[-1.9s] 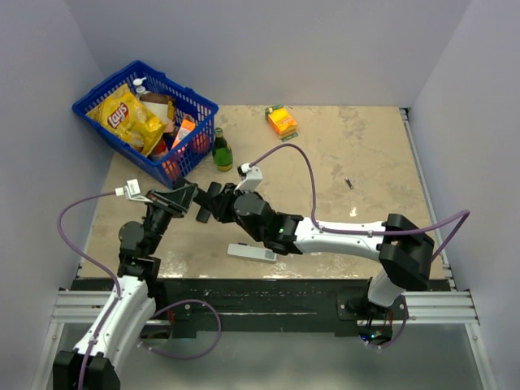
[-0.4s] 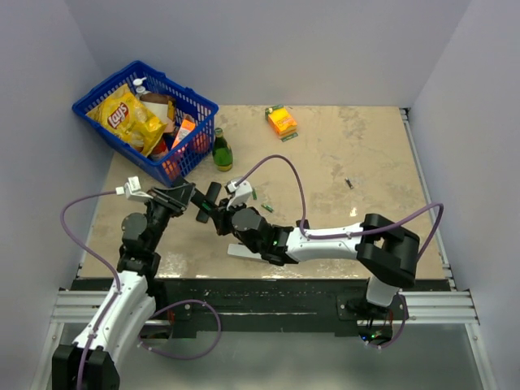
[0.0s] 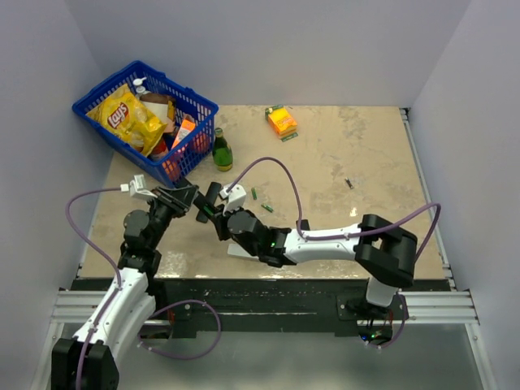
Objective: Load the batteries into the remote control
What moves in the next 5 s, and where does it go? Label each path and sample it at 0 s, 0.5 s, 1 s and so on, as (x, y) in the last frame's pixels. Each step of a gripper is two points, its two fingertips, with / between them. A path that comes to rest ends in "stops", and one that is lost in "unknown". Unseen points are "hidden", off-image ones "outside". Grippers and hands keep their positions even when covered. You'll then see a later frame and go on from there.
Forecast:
black remote control: (197, 198) (206, 196) (209, 194) (203, 184) (194, 193) (188, 194) (184, 194) (184, 194) (184, 194) (194, 199) (204, 206)
green battery: (207, 210) (216, 211) (218, 210) (210, 200) (198, 208) (192, 208) (188, 209) (188, 209) (188, 209) (200, 214) (213, 221)
green battery: (210, 210) (218, 210) (220, 211) (216, 216) (216, 216) hidden hidden hidden hidden hidden (219, 220)
robot's left gripper: (194, 185)/(196, 184) (204, 180)/(206, 181) (209, 180)/(210, 180) (201, 166)/(204, 167) (193, 177)/(196, 178) (186, 179)/(190, 179) (183, 179)/(187, 179) (182, 179)/(186, 179) (182, 178)/(186, 179) (199, 197)/(202, 197) (204, 195)/(206, 194)
robot's right gripper: (210, 219)/(211, 219) (220, 223)/(236, 210) (246, 208)/(260, 198) (265, 213)/(277, 206) (266, 208)/(276, 202) (236, 211)/(244, 205) (217, 220)/(224, 214) (214, 219)/(220, 215) (221, 216)/(222, 215) (243, 218)/(243, 218) (232, 222)/(233, 222)

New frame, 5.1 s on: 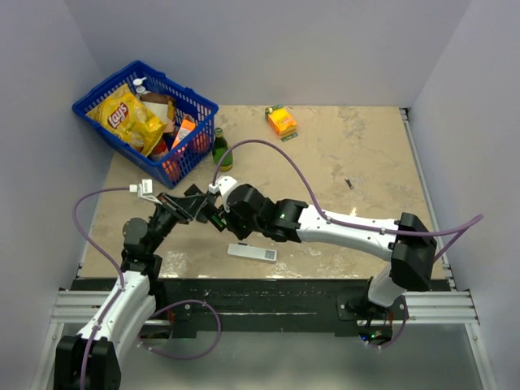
green battery: (219, 220) (219, 220) (219, 221) (246, 256) (273, 286) stops
green battery: hidden hidden hidden hidden hidden (253, 193) hidden hidden hidden hidden (234, 207)
robot's right gripper: (230, 225)/(230, 225) (227, 224)/(228, 224) (224, 221)/(224, 221) (221, 222)/(225, 217) (244, 212)/(254, 205) (260, 200)/(268, 196) (251, 198)/(258, 195) (253, 197)/(257, 196) (259, 198)/(260, 197) (247, 199)/(248, 198) (239, 212)/(240, 211)

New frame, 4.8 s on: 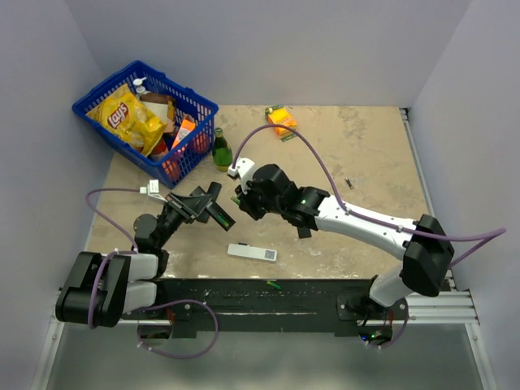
green battery: (236, 202) (229, 216) (228, 224) (228, 225) (227, 223) (226, 221) (226, 219) (225, 216) stops
robot's right gripper: (241, 206)/(242, 205) (234, 220)/(235, 219) (236, 228)/(237, 227) (233, 227)/(234, 227) (233, 228)/(234, 227) (233, 226)/(234, 226) (234, 224)/(235, 223) (232, 219)/(233, 219) (231, 218)/(233, 217) (231, 219)/(236, 214) (228, 219)/(238, 210)

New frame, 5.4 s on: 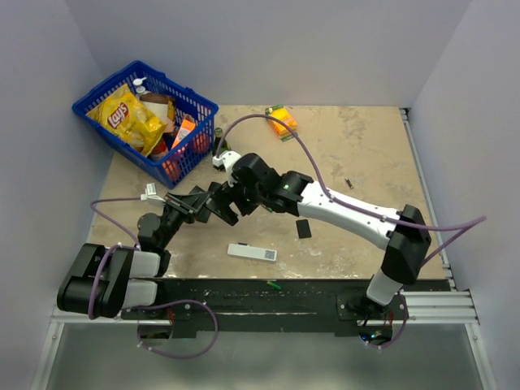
robot's right gripper: (224, 215)/(243, 197) (243, 212)/(259, 197) (237, 213)/(249, 200) (236, 213)/(246, 203) (236, 213)/(245, 203) (237, 213)/(246, 202) (235, 215)/(243, 204) stops

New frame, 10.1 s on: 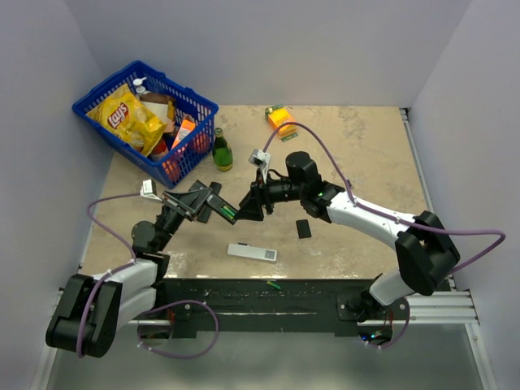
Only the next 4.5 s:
black remote control: (214, 202) (214, 202) (215, 202) (217, 203) (221, 211) (214, 202) (214, 215) (214, 215) stops
green battery: (227, 214) (227, 213) (228, 212) (229, 215) (232, 225) (224, 216) (222, 228) (223, 228) (225, 229) (227, 230)
green battery: (230, 211) (229, 210) (230, 210) (232, 213) (235, 222) (226, 214) (224, 226) (225, 227) (227, 227) (230, 228)
robot's left gripper: (212, 189)/(211, 188) (211, 188)/(211, 187) (212, 188)/(212, 187) (213, 189)/(213, 188) (220, 198)/(220, 199) (211, 186)/(213, 187) (212, 201)/(214, 201) (212, 201)/(215, 202) (214, 202)/(216, 202) (218, 205)/(219, 204)
robot's right gripper: (235, 215)/(239, 205) (235, 214)/(237, 207) (235, 215)/(236, 211) (234, 215)/(235, 212) (238, 210)/(248, 195) (272, 207)/(294, 196) (291, 231)/(313, 224) (298, 236)/(314, 231) (301, 234)/(311, 231) (292, 223)/(301, 219)

